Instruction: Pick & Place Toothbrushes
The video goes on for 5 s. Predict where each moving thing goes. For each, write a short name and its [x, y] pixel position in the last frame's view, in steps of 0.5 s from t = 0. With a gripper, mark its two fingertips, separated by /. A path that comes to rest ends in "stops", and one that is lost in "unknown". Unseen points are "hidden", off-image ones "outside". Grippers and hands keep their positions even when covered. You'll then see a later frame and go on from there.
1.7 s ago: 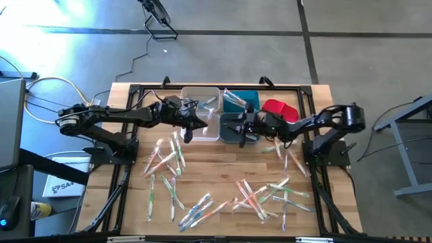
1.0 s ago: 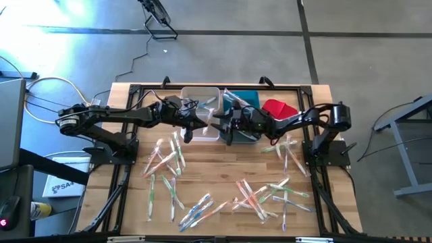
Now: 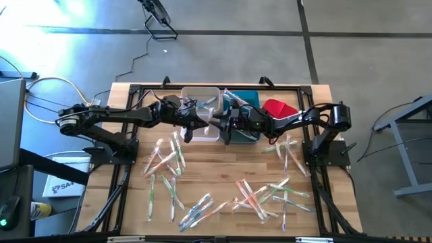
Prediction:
wrapped orange toothbrush: [209, 121] [209, 121] [209, 121] [209, 121] [209, 121] [209, 122] [209, 122] [209, 122] [209, 122] [210, 120] [215, 114]
robot's left gripper: [209, 125]/[209, 125] [209, 125]/[209, 125] [209, 125]/[209, 125] [209, 125]/[209, 125] [208, 125]/[208, 125] [208, 125]/[208, 125] [208, 125]/[208, 125] [208, 123]/[208, 127] [208, 122]/[208, 128] [205, 121]/[205, 127] [199, 120]/[199, 126]
robot's right gripper: [210, 121]/[211, 117] [211, 120]/[211, 116] [211, 118]/[212, 115] [209, 120]/[210, 116] [205, 120]/[206, 117] [205, 119]/[205, 118] [205, 119]/[205, 118] [205, 119]/[205, 118] [205, 118]/[205, 118] [206, 118]/[206, 117] [212, 110]/[212, 110]

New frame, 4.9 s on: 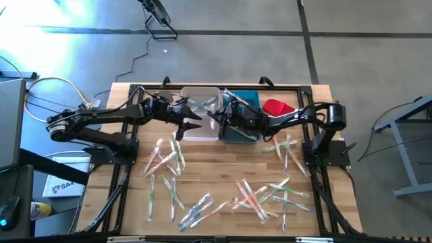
wrapped orange toothbrush: [213, 116] [226, 105] [240, 94] [244, 97] stops
robot's left gripper: [201, 120]/[201, 126] [190, 123]/[190, 129] [184, 126]/[184, 132] [184, 125]/[184, 131] [184, 125]/[184, 131] [184, 125]/[184, 131] [184, 125]/[184, 131] [184, 125]/[184, 131] [184, 120]/[184, 126] stops
robot's right gripper: [209, 113]/[209, 112] [224, 95]/[224, 95] [237, 89]/[237, 89] [241, 95]/[241, 94] [240, 98]/[243, 94] [235, 100]/[237, 96] [237, 107]/[238, 106] [236, 117]/[236, 117] [237, 118]/[237, 118] [252, 126]/[252, 126] [268, 133]/[268, 133]

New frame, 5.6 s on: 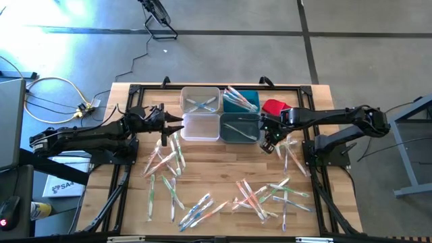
wrapped green toothbrush: [288, 190] [288, 190] [288, 190] [288, 190] [288, 190] [288, 190] hidden hidden [284, 185] [278, 180] [267, 172]
wrapped purple toothbrush: [285, 211] [285, 211] [285, 211] [285, 211] [285, 211] [285, 211] [286, 211] [293, 209] stops
robot's right gripper: [269, 141]/[269, 141] [275, 157]/[275, 157] [282, 172]/[282, 172] [286, 182]/[289, 179] [285, 190]/[289, 185] [284, 192]/[288, 187] [283, 192]/[287, 187] [284, 190]/[285, 187] [283, 189]/[283, 188] [279, 182]/[280, 181] [270, 177]/[271, 176]

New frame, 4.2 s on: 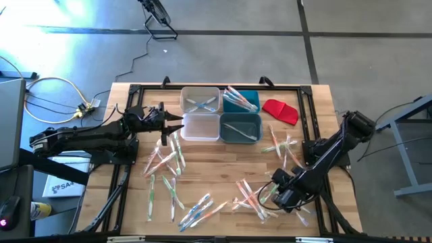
wrapped green toothbrush: [284, 185] [274, 177] [263, 169] [254, 157] [250, 139] [248, 119] [245, 105] [243, 111] [241, 123] [241, 126] [241, 129]
robot's left gripper: [184, 119]/[184, 125] [184, 119]/[184, 125] [184, 119]/[184, 125] [184, 119]/[184, 125] [184, 119]/[184, 126] [183, 114]/[184, 120] [181, 107]/[183, 115] stops
robot's right gripper: [281, 186]/[282, 186] [277, 179]/[277, 178] [263, 173]/[263, 172] [249, 158]/[249, 157] [245, 137]/[246, 137] [244, 117]/[245, 116] [242, 98]/[242, 97] [238, 111]/[238, 111] [236, 125]/[236, 124] [236, 130]/[236, 129] [237, 132]/[238, 130]

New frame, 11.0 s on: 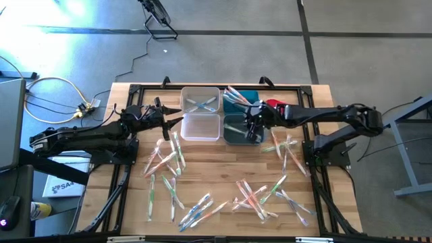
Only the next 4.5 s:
robot's left gripper: [182, 111]/[184, 117] [182, 111]/[184, 117] [182, 111]/[184, 118] [182, 113]/[184, 119] [182, 113]/[184, 119] [182, 113]/[184, 119] [182, 114]/[184, 119] [182, 114]/[184, 119] [181, 116]/[183, 121] [183, 121]/[185, 126]
robot's right gripper: [243, 125]/[243, 124] [243, 122]/[243, 122] [239, 119]/[239, 119] [235, 108]/[235, 108] [233, 101]/[233, 101] [238, 90]/[238, 90] [239, 89]/[239, 89] [236, 101]/[236, 101] [229, 119]/[229, 118] [229, 115]/[229, 115]

